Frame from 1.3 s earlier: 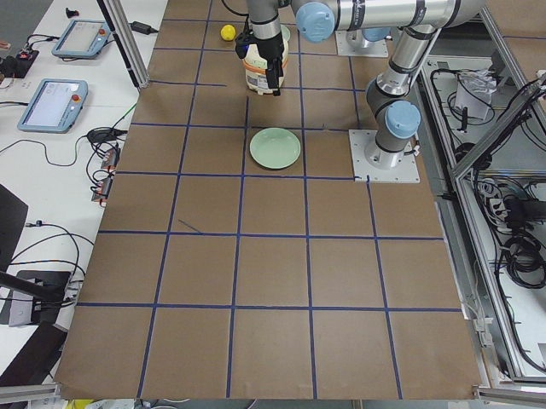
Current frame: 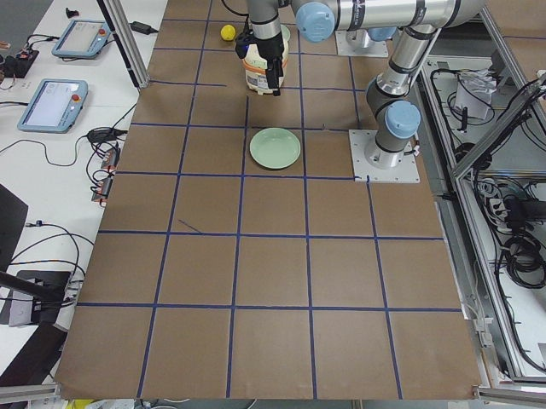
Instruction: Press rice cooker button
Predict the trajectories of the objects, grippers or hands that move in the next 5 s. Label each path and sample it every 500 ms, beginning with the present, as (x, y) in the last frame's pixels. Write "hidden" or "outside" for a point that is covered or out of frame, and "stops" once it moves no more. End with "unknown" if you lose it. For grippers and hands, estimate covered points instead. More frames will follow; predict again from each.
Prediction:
white rice cooker lid: (264, 54) (264, 54) (264, 54) (264, 54) (264, 54) (264, 54) (264, 54) (264, 54) (256, 44) (246, 34) (246, 33)

